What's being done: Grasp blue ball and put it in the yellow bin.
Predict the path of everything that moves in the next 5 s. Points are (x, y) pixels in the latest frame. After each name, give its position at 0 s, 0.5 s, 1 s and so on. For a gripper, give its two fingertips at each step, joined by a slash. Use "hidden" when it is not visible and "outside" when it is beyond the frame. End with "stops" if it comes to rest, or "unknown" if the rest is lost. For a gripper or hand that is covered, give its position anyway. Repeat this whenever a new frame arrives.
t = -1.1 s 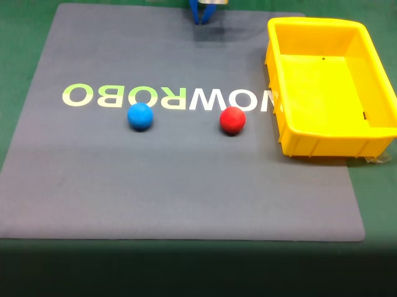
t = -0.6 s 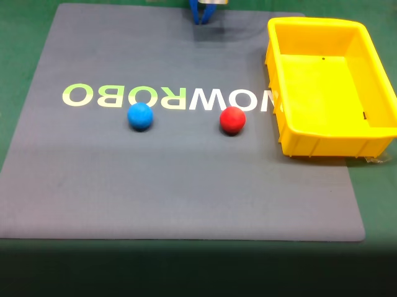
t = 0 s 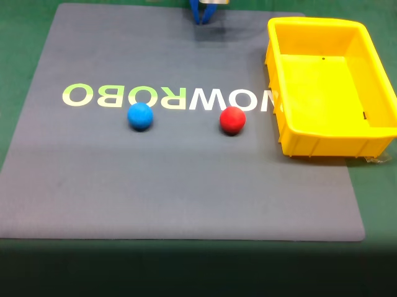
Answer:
blue ball: (140, 116) (140, 116) (140, 116) (140, 116) (140, 116) (140, 116) (140, 116) (140, 116) (180, 94) (247, 58) (314, 22)
gripper: (198, 24)/(203, 24) (198, 24)/(203, 24) (198, 24)/(206, 24) (197, 27)/(210, 28) (167, 17)/(205, 22) (140, 44)/(189, 50) (122, 87)/(172, 94) (117, 113)/(164, 120) (160, 101)/(201, 105) (231, 69)/(265, 69) (301, 37)/(329, 33)

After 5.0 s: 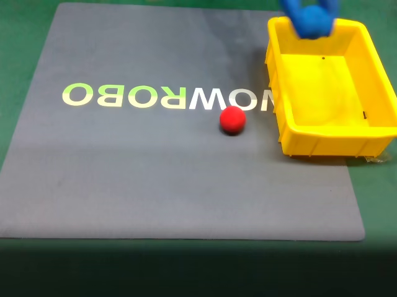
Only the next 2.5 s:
blue ball: (314, 22) (357, 20) (343, 68) (341, 95) (353, 92) (353, 92)
gripper: (301, 37)/(329, 33) (346, 36)/(369, 30) (329, 22)/(361, 14) (281, 17)/(308, 10) (205, 24)/(210, 24) (199, 24)/(204, 24)

